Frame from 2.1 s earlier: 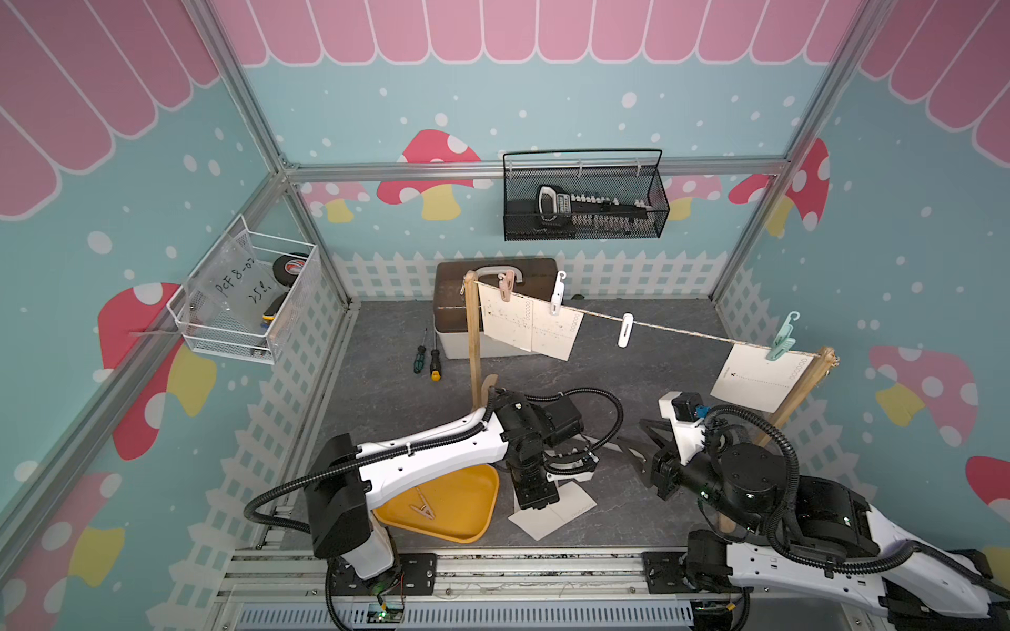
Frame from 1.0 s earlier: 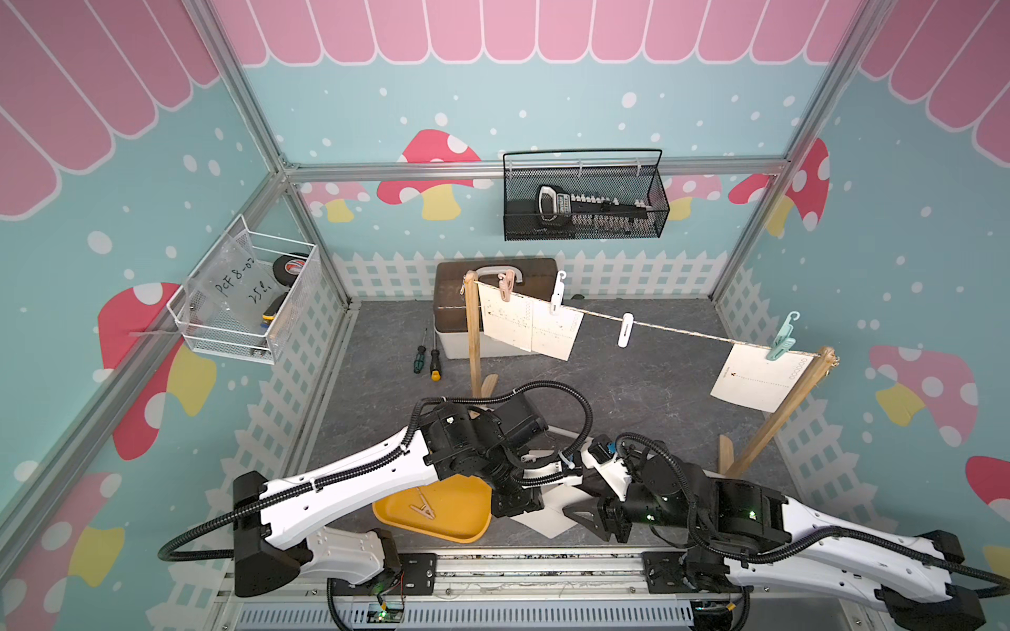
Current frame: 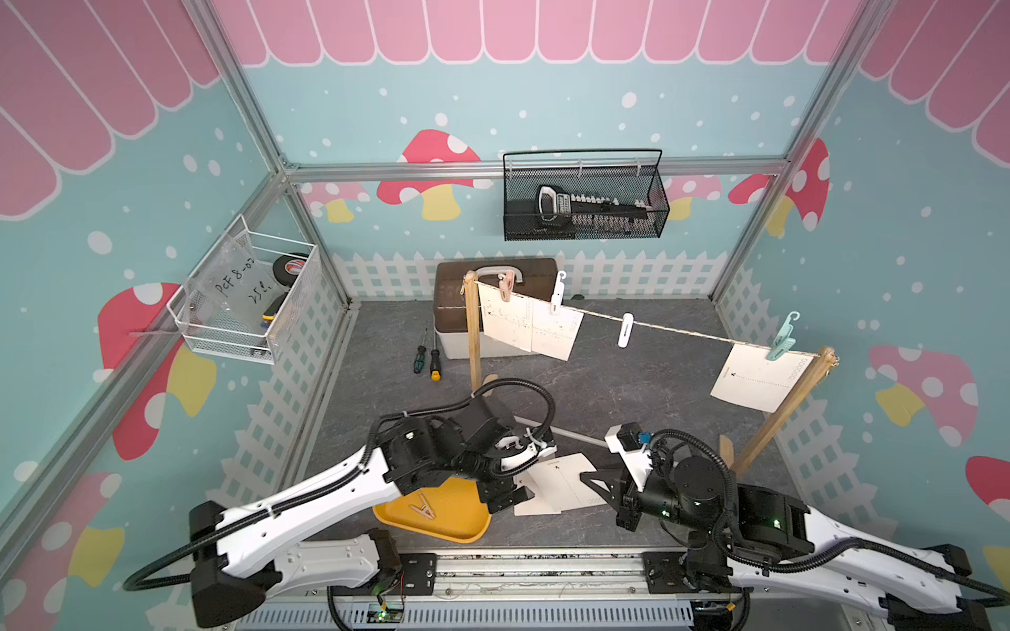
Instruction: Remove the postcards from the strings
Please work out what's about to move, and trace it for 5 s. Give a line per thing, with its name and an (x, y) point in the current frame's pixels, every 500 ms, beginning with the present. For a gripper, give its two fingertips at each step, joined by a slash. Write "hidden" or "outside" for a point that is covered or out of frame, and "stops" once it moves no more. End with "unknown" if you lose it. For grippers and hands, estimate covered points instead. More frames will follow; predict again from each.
cream postcard: (563, 483) (557, 485) (535, 495) (539, 495) stops
robot's left gripper: (517, 449)/(530, 495) (485, 404)/(518, 448) (492, 404)/(524, 446) (493, 404)/(525, 447) (496, 405)/(528, 447) (513, 410)/(540, 456) (585, 415)/(598, 468) (649, 402)/(662, 459) (698, 364)/(717, 420) (719, 354)/(736, 394) (731, 360)/(738, 382)
robot's right gripper: (580, 477)/(581, 476) (572, 488)/(572, 488) (547, 488)/(548, 488) (549, 486)/(551, 486) (559, 498)/(578, 500) (575, 444)/(605, 438) (679, 345)/(707, 347) (763, 303)/(773, 328) (794, 305)/(795, 339) (802, 336)/(805, 371) (793, 329)/(799, 365)

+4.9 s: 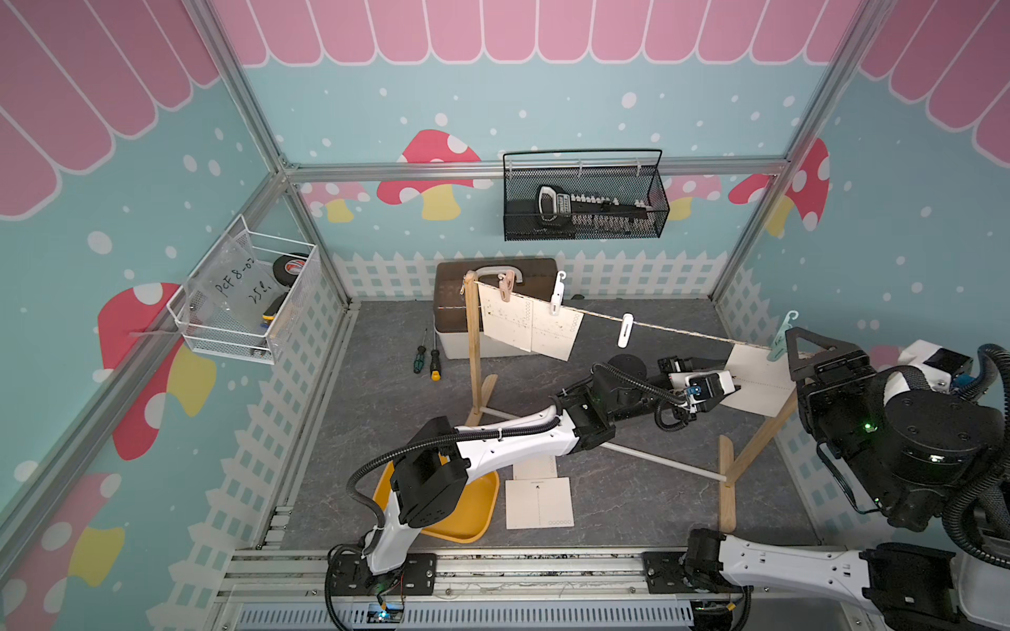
cream postcard: (761, 379) (757, 369) (757, 377) (759, 373) (757, 362) (754, 345) (752, 340) (749, 335) (744, 330) stops
robot's left gripper: (731, 362)/(738, 386) (717, 343)/(723, 365) (735, 351)/(738, 374) (735, 378)/(735, 380) (730, 363)/(730, 364) (720, 342)/(721, 343) (718, 337)/(718, 338) (716, 335)/(717, 336) (710, 328)/(710, 329) stops
robot's right gripper: (790, 330)/(797, 366) (790, 323)/(798, 359) (789, 320)/(800, 356) (780, 322)/(793, 357) (763, 336)/(773, 369) (773, 338)/(778, 373) (762, 324)/(768, 361) (772, 339)/(777, 375) (777, 340)/(781, 376) (769, 346)/(772, 369) (766, 350)/(770, 367)

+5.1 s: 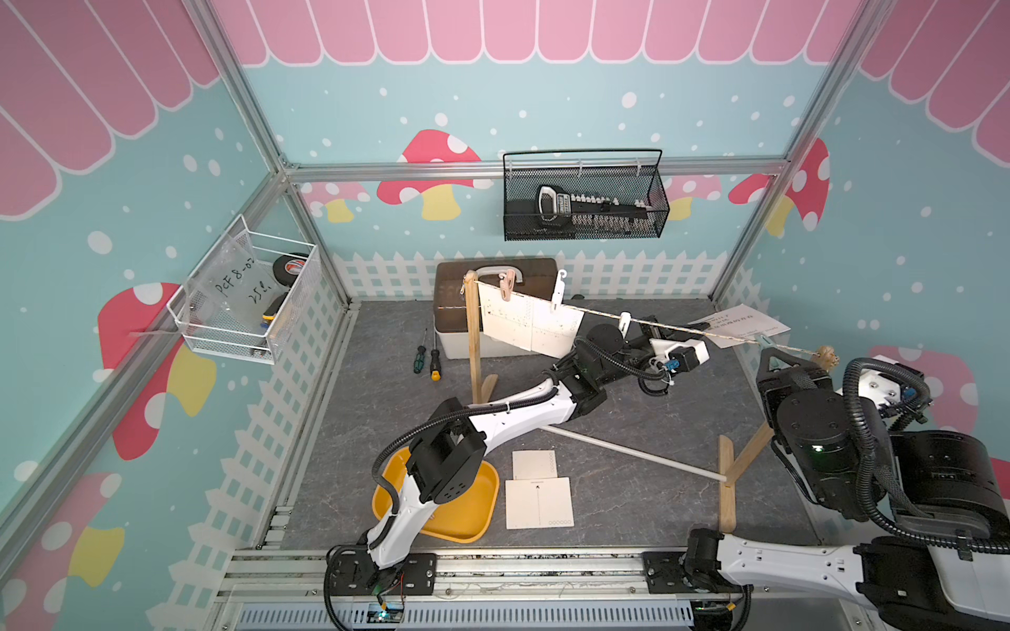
cream postcard: (739, 327) (737, 328) (735, 328) (735, 328) (735, 328) (734, 329) (732, 330) (732, 330) (729, 333) (713, 352) (714, 393)
robot's left gripper: (708, 325)/(708, 326) (707, 326)/(707, 327) (705, 330)/(705, 331) (705, 331)/(706, 332) (705, 331)/(705, 332) (705, 332)/(705, 333) (703, 332)/(704, 333) (704, 333)/(704, 334) (703, 337)/(703, 338) (694, 356)/(695, 357) (697, 401)/(697, 402)
robot's right gripper: (767, 350)/(770, 367) (766, 346)/(769, 358) (760, 342)/(766, 360) (756, 348)/(764, 373) (759, 345)/(768, 370) (750, 338)/(757, 360) (743, 328)/(752, 352) (759, 331)/(766, 353) (751, 333)/(756, 345) (754, 331)/(759, 341) (742, 328)/(747, 337)

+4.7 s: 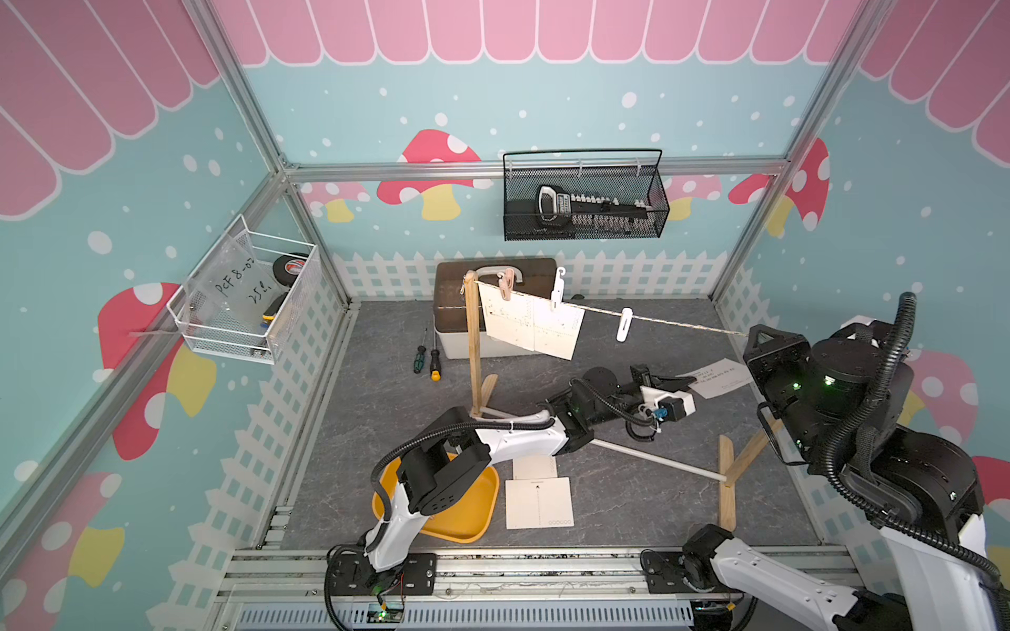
cream postcard: (713, 379) (715, 402) (687, 399) (641, 427) (584, 465) (558, 482) stops
teal clothespin: hidden (759, 349) (743, 353) (716, 373) (692, 396) (681, 403) (644, 395) (560, 412) (480, 470) (461, 506) (461, 511)
robot's left gripper: (696, 380)/(696, 381) (691, 404)/(692, 405) (661, 403)/(661, 404) (623, 437)/(623, 438) (567, 474)/(568, 474) (549, 489)/(560, 489) (518, 448)/(551, 456) (400, 396)/(441, 418) (334, 409)/(382, 414) (345, 410)/(392, 414) (428, 391)/(472, 401)
robot's right gripper: (754, 327)/(758, 337) (745, 332)/(751, 340) (724, 329)/(731, 335) (687, 356)/(694, 356) (654, 383)/(659, 380) (657, 387)/(662, 384) (627, 383)/(631, 380) (540, 409)/(544, 403) (452, 467)/(458, 458) (438, 478)/(455, 457) (509, 448)/(529, 428)

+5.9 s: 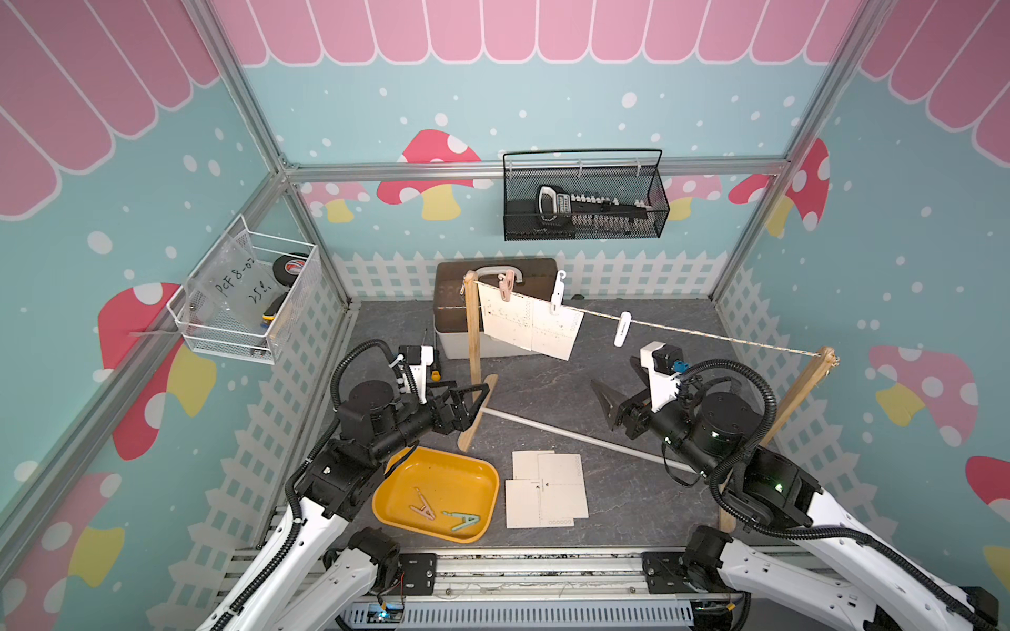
robot's left gripper: (456, 383)/(487, 387) (465, 381)/(494, 386) (465, 377)/(493, 382) (465, 376)/(494, 380) (465, 376)/(494, 379) (465, 376)/(494, 379) (465, 376)/(494, 379) (465, 376)/(494, 379) (474, 372)/(501, 377) (485, 372)/(513, 381) (486, 371)/(514, 380)
robot's right gripper: (593, 381)/(627, 362) (594, 358)/(637, 331) (601, 332)/(644, 313) (594, 327)/(609, 318) (597, 327)/(601, 323) (598, 335)/(616, 321) (596, 337)/(607, 326) (595, 338)/(602, 330) (600, 344)/(615, 328) (602, 346)/(621, 325) (596, 350)/(612, 325)

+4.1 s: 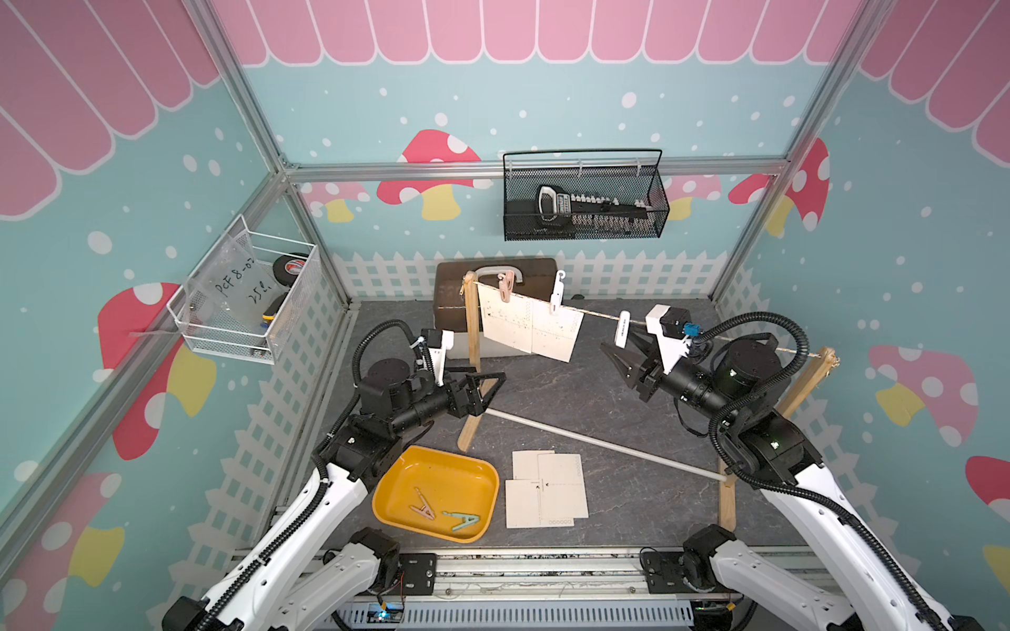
white clothespin: (622, 328) (617, 325) (618, 326) (620, 326) (621, 323) (621, 322) (621, 330) (605, 350) (584, 372) (503, 441) (469, 476)
robot's left gripper: (477, 371)/(504, 377) (485, 372)/(513, 380) (486, 371)/(514, 380) (487, 371)/(514, 380) (486, 371)/(514, 380) (486, 371)/(514, 380) (485, 371)/(514, 379) (485, 368)/(513, 377) (468, 370)/(498, 380) (368, 383)/(409, 387) (344, 407)/(381, 402)
robot's right gripper: (602, 344)/(617, 328) (602, 346)/(620, 324) (595, 350)/(613, 323) (599, 344)/(616, 320) (602, 336)/(612, 323) (604, 333)/(610, 324) (605, 340)/(610, 333) (603, 356)/(607, 349) (578, 379)/(582, 371) (500, 452)/(503, 443) (445, 499)/(453, 472)

